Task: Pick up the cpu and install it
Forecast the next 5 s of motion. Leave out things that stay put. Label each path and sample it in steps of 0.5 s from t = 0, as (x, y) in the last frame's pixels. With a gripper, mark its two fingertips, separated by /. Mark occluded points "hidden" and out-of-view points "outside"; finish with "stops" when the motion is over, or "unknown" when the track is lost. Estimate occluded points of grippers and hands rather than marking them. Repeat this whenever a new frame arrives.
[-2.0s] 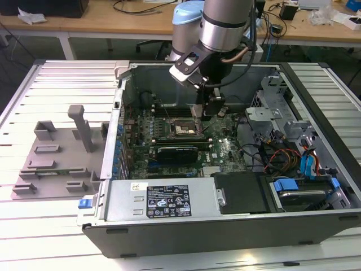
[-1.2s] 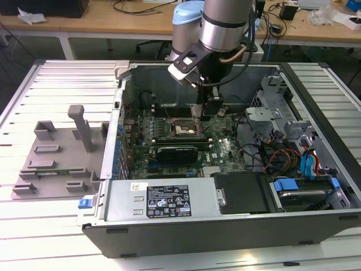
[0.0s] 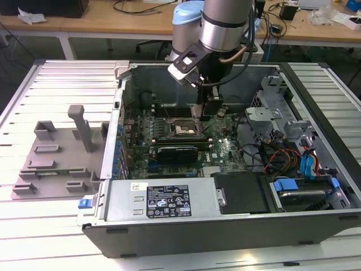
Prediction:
square silver CPU: (201, 111) (201, 112) (200, 112) (198, 112) (196, 112) (194, 112) (193, 112) (191, 112) (189, 112) stops
gripper: (203, 121)/(200, 109) (203, 121)/(200, 109) (202, 122)/(199, 109) (200, 122)/(197, 109) (198, 122)/(195, 109) (196, 122)/(193, 109) (194, 122)/(191, 109) (193, 122)/(190, 109) (191, 122)/(189, 109) (190, 122)/(188, 110) (189, 124)/(186, 111)

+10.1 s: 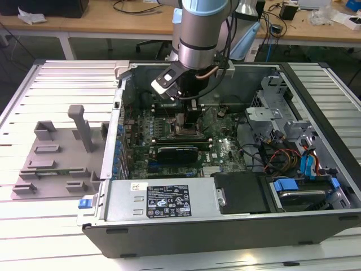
gripper: (186, 128)/(184, 117) (186, 129)/(184, 117) (186, 130)/(184, 118) (186, 131)/(184, 119) (186, 131)/(184, 119) (186, 132)/(184, 120) (186, 133)/(184, 121) (186, 133)/(184, 122) stops

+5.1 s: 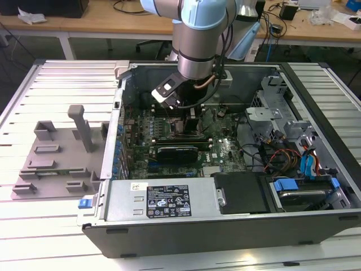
gripper: (186, 136)/(184, 124) (186, 136)/(184, 124) (186, 136)/(184, 123) (186, 136)/(184, 123) (186, 132)/(184, 119) (186, 126)/(185, 122) (186, 121)/(186, 121) (186, 115)/(186, 115) (187, 109)/(187, 108) stops

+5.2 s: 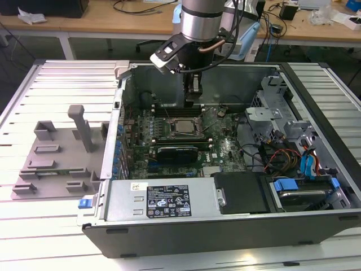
gripper: (187, 108)/(187, 108) (187, 108)/(187, 108) (194, 108)/(194, 108) (209, 108)/(209, 108) (221, 109)/(221, 109) (223, 112)/(223, 111) (221, 115)/(221, 115) (217, 116)/(217, 116) (214, 116)/(214, 116) (214, 116)/(214, 116) (211, 116)/(211, 116)

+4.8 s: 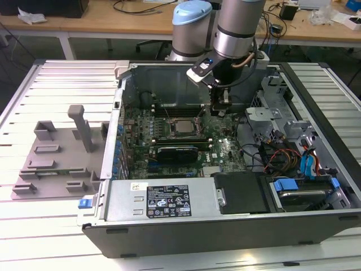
metal socket retention frame: (202, 117) (200, 117) (197, 118) (193, 121) (190, 123) (186, 126) stops
gripper: (213, 116)/(213, 116) (209, 116)/(208, 116) (205, 116)/(205, 116) (203, 116)/(203, 116) (202, 116)/(202, 116) (200, 116)/(200, 116) (198, 117)/(198, 117) (195, 117)/(195, 117) (193, 117)/(193, 117) (192, 118)/(192, 118) (190, 119)/(190, 119)

